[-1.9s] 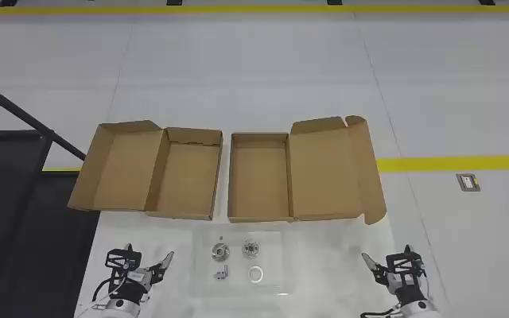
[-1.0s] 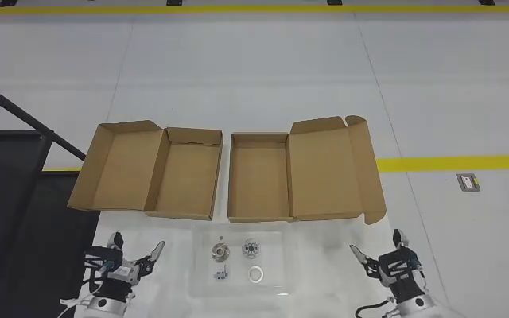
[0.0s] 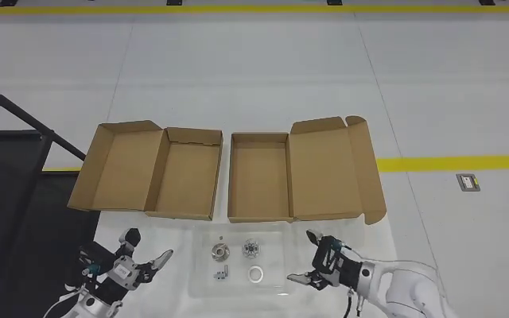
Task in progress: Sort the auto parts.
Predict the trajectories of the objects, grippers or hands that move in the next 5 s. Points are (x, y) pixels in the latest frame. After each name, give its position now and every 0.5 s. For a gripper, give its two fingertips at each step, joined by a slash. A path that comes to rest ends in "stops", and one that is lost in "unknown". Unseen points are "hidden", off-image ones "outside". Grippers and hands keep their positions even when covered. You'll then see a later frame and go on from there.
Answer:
round perforated metal hub: (251, 250) (251, 250) (251, 250) (251, 250) (249, 247) (240, 234) (239, 226) (252, 189) (261, 165) (262, 176) hidden
robot's left gripper: (135, 228)/(176, 255) (149, 237)/(182, 271) stops
robot's right gripper: (289, 281)/(310, 230) (261, 267)/(278, 222) (259, 278)/(270, 228) (249, 271)/(262, 224) (246, 268)/(257, 228) (236, 251)/(241, 232) (235, 240)/(241, 218) (248, 191)/(263, 178) (255, 166)/(270, 160) (255, 175)/(270, 170) (246, 183)/(282, 172)

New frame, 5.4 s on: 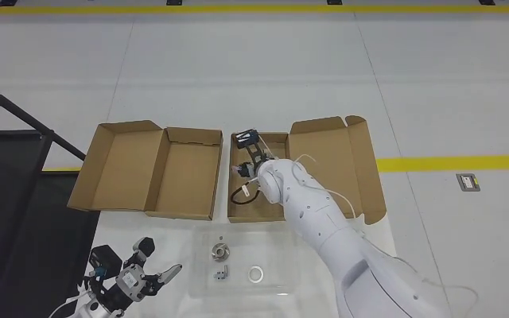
silver metal ring: (255, 274) (255, 274) (255, 274) (255, 274) (255, 274) (255, 274) (255, 274) (255, 274) (255, 274) (247, 258) (239, 242)
robot's left gripper: (151, 238)/(184, 271) (151, 238)/(184, 271) (133, 228)/(168, 253) stops
robot's right gripper: (231, 169)/(269, 155) (207, 183)/(241, 155) (223, 247)/(246, 198) (220, 263)/(236, 209) (239, 294)/(246, 240) (247, 285)/(257, 234) (255, 276)/(260, 252) (255, 277)/(259, 258) (256, 276)/(259, 259) (254, 264)/(254, 263) (236, 230)/(236, 229)

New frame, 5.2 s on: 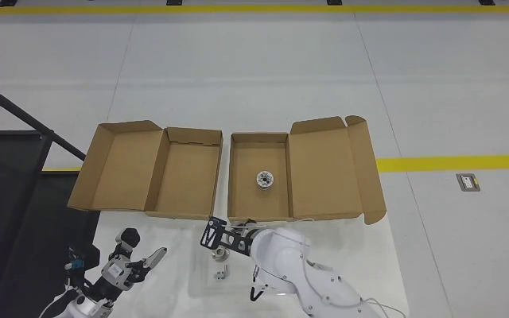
silver metal ring: (235, 236) (240, 199) hidden hidden hidden (252, 200) stops
robot's left gripper: (134, 229)/(168, 253) (134, 229)/(168, 253) (134, 229)/(168, 253) (134, 229)/(168, 253) (131, 226)/(166, 250) (121, 221)/(155, 242) (127, 222)/(159, 244) (186, 232)/(208, 286) (209, 236)/(221, 295) (217, 235)/(223, 290) (220, 231)/(227, 272)
robot's right gripper: (236, 230)/(236, 229) (245, 193)/(245, 192) (252, 196)/(252, 195) (244, 199)/(254, 190) (225, 189)/(236, 181) (229, 202)/(243, 190) (221, 217)/(263, 185) (237, 239)/(280, 197) (278, 243)/(333, 214) stops

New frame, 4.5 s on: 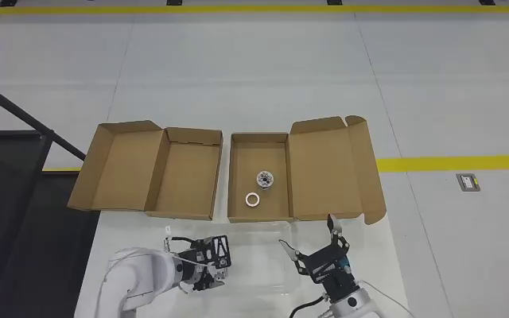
round metal impeller: (220, 252) (220, 252) (220, 252) (218, 246) (215, 235) (212, 224) (203, 201) (194, 178) (191, 170) (192, 174) (192, 175)
robot's left gripper: (217, 235)/(223, 290) (220, 231)/(227, 272) (222, 235)/(228, 261) (223, 241)/(226, 256) (224, 241)/(226, 249) (216, 216)/(219, 224) (203, 189)/(207, 197) (195, 167)/(200, 171) (191, 163)/(197, 167) (184, 156)/(206, 171) (200, 156)/(213, 171)

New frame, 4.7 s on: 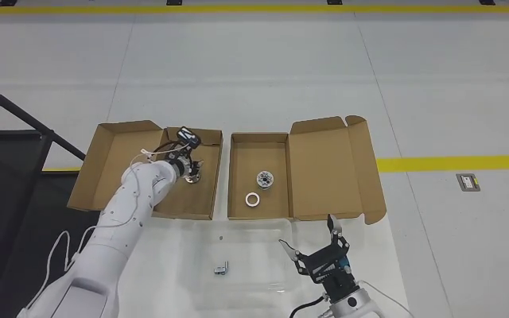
small L-shaped metal part: (222, 270) (222, 270) (222, 270) (222, 270) (222, 270) (222, 270) (222, 270) (222, 270) (221, 251) (210, 216) (198, 187)
robot's left gripper: (189, 151)/(207, 164) (202, 165)/(215, 185) (218, 207)/(223, 250) (226, 220)/(225, 274) (223, 242)/(215, 288) (223, 254)/(217, 286) (220, 257)/(218, 280) (220, 262)/(218, 282) (228, 260)/(228, 262) (205, 192)/(205, 194) (199, 188)/(199, 190)

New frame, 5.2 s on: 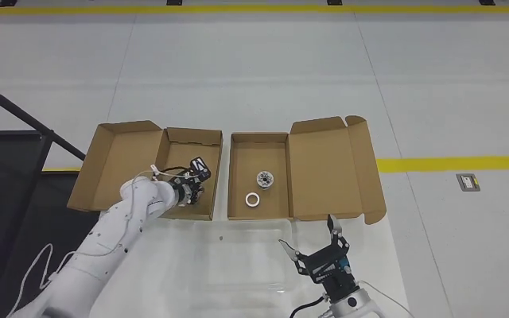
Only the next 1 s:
robot's left gripper: (201, 189)/(201, 190) (199, 176)/(209, 193) (199, 165)/(210, 184)

